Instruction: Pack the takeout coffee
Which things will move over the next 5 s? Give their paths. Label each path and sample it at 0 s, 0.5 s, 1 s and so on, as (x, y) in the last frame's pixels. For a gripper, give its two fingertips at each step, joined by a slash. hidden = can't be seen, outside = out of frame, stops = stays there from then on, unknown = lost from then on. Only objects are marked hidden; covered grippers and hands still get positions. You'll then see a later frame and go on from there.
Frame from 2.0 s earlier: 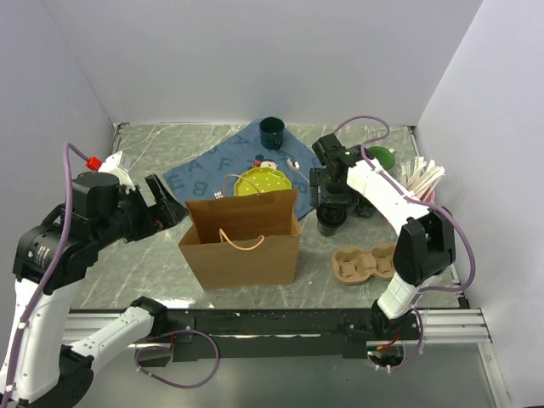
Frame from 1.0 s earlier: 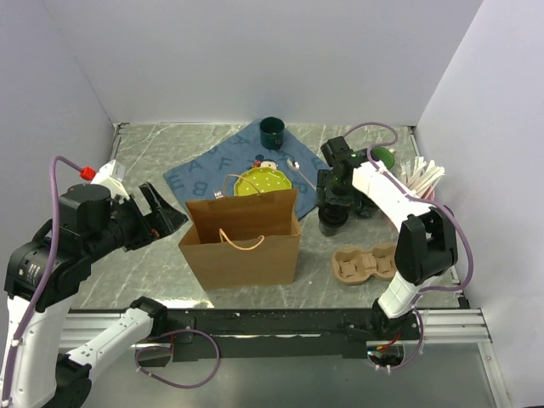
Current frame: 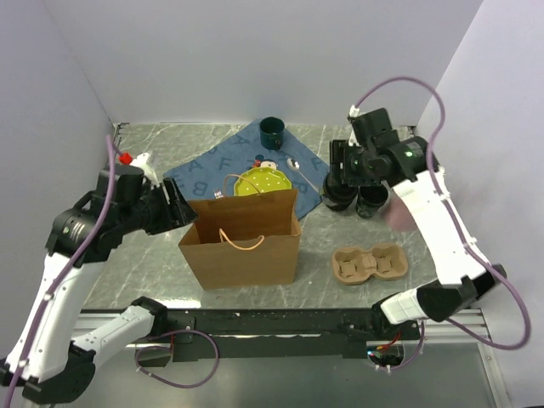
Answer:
brown paper bag: (242, 241) (245, 241) (238, 249) (235, 252) (240, 249) (241, 248) (241, 249) (241, 249) (252, 231) (254, 230) (255, 235)
black lidded coffee cup: (337, 190) (314, 174) (299, 201) (259, 230) (251, 236) (244, 242) (237, 250) hidden hidden hidden hidden
cardboard cup carrier: hidden hidden (249, 263) (247, 267) (254, 264) (255, 263) (252, 263) (251, 263) (247, 242) hidden hidden
robot's left gripper: (178, 220)/(197, 215) (191, 205)/(191, 205) (196, 196)/(196, 196) (197, 200)/(197, 200) (199, 198)/(199, 198) (202, 195)/(202, 195) (182, 224)/(200, 220) (186, 226)/(190, 226) (204, 202)/(204, 202) (202, 204)/(205, 204) (181, 224)/(197, 222)
robot's right gripper: (330, 182)/(355, 181) (319, 171)/(342, 162) (316, 205)/(328, 183) (271, 236)/(279, 210) (255, 241)/(269, 215) (246, 238)/(262, 212) (246, 264)/(261, 238) (246, 266)/(262, 242) (259, 235)/(280, 215) (274, 234)/(294, 215) (274, 256)/(291, 234)

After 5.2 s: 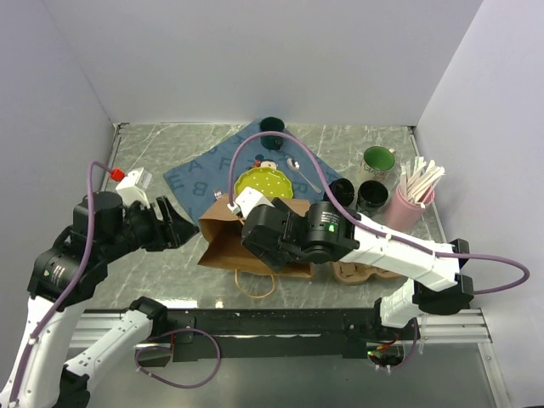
brown paper bag: (256, 237) (258, 235) (260, 233) (262, 231) (263, 230) (264, 232) (265, 234) (263, 228) (263, 231) (263, 238) (264, 241)
robot's left gripper: (179, 229)/(198, 228) (191, 235)/(207, 234) (209, 227)/(209, 227) (213, 233)/(213, 233) (216, 230)/(216, 230) (214, 230)/(214, 230) (216, 236)/(216, 236) (215, 238)/(215, 238) (217, 240)/(217, 240) (223, 256)/(223, 256) (223, 259)/(223, 259)
robot's right gripper: (270, 252)/(287, 230) (270, 250)/(287, 227) (266, 250)/(280, 226) (269, 251)/(274, 225) (272, 241)/(276, 214) (268, 253)/(268, 226) (259, 251)/(257, 226) (257, 236)/(257, 210) (262, 235)/(262, 209) (272, 249)/(269, 222) (277, 251)/(274, 226)

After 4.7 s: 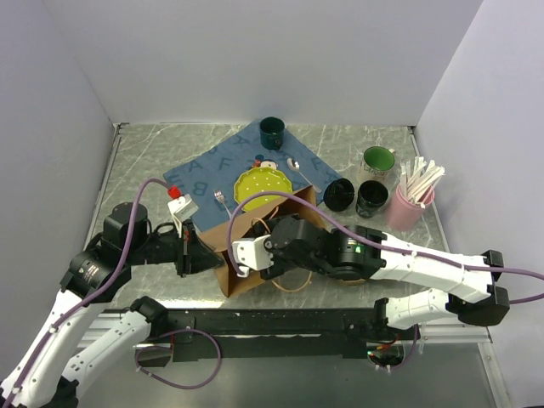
robot's left gripper: (224, 261)/(224, 261) (220, 250)/(220, 250) (212, 243)/(221, 250) (199, 241)/(212, 242) (201, 248)/(210, 246) (210, 246)/(210, 246) (216, 253)/(216, 253) (218, 260)/(218, 260) (218, 261)/(218, 261) (218, 260)/(218, 260) (219, 257)/(219, 257)
robot's right gripper: (275, 247)/(272, 221) (277, 258)/(273, 232) (272, 262)/(268, 236) (266, 265)/(264, 239) (257, 264)/(257, 238) (267, 253)/(267, 227) (284, 255)/(279, 231) (273, 243)/(267, 220) (283, 241)/(278, 219) stops

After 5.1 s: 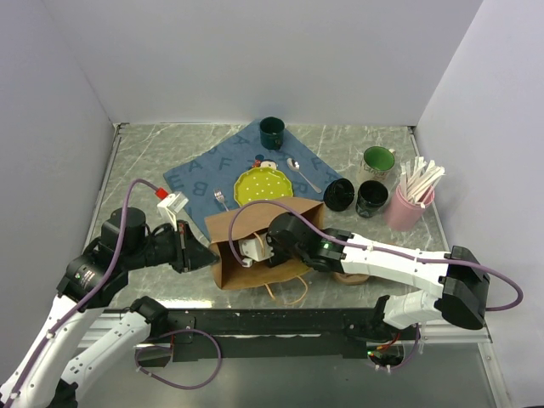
robot's right gripper: (281, 239)/(278, 217) (279, 240)/(276, 219) (275, 240)/(273, 219) (273, 240)/(272, 218) (272, 238)/(272, 216) (271, 237)/(271, 215) (269, 236)/(271, 215) (269, 236)/(271, 214) (270, 240)/(273, 211) (278, 243)/(281, 214) (283, 242)/(286, 213)

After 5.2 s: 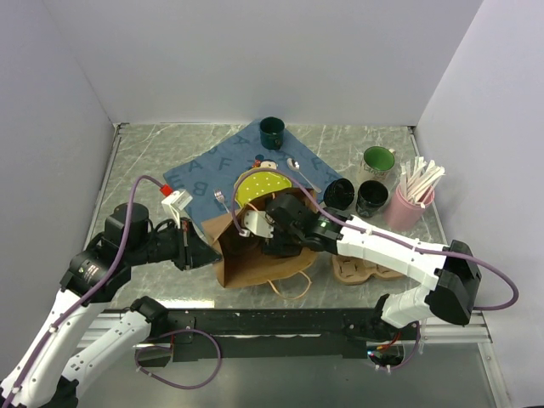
brown paper bag: (262, 238) (265, 234) (269, 240) (268, 241) (267, 239) (264, 232) (262, 228) stops
cardboard cup carrier: (258, 237) (264, 243) (266, 250) (266, 251) (266, 249) (266, 246) hidden hidden hidden hidden hidden
robot's left gripper: (222, 256)/(222, 256) (222, 252)/(222, 252) (223, 251)/(223, 251) (222, 254)/(222, 254) (217, 239)/(223, 240) (211, 228)/(222, 229) (203, 213)/(220, 217) (191, 193)/(216, 204) (185, 196)/(209, 211) (183, 196)/(208, 213) (180, 193)/(207, 208)
robot's right gripper: (285, 240)/(287, 211) (288, 234)/(290, 206) (294, 244)/(295, 217) (295, 246)/(294, 222) (286, 238)/(286, 222) (279, 221)/(280, 205) (276, 201)/(282, 186) (323, 130)/(339, 126) (400, 182)/(413, 185) (409, 202)/(420, 205) (413, 197)/(421, 198)

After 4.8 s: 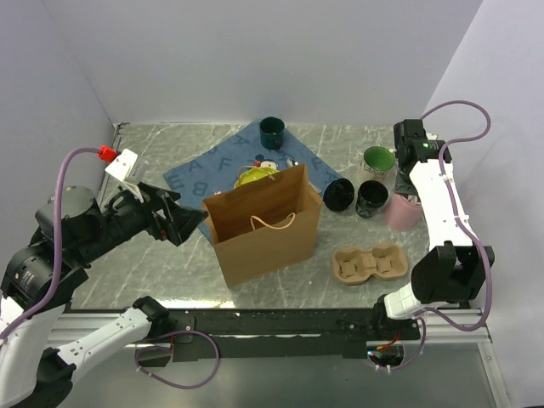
white wrapped straw: hidden (412, 190) (415, 187) (404, 172) (378, 148) (350, 130) (300, 170) (259, 202) (261, 210) (285, 216) (285, 214)
robot's left gripper: (181, 194)/(207, 210) (181, 191)/(208, 205) (181, 189)/(208, 204) (180, 189)/(206, 205) (177, 192)/(204, 208) (163, 174)/(196, 182) (151, 175)/(184, 174) (158, 186)/(189, 184) (160, 189)/(190, 187) (161, 180)/(188, 182) (166, 183)/(191, 190)
robot's right gripper: (410, 197)/(419, 198) (418, 194)/(418, 194) (427, 184)/(427, 184) (445, 167)/(445, 167) (468, 144)/(468, 144) (386, 133)/(386, 133) (309, 166)/(309, 166) (289, 181)/(289, 181) (252, 183)/(257, 178) (264, 181)/(290, 162) (295, 183)/(324, 177)

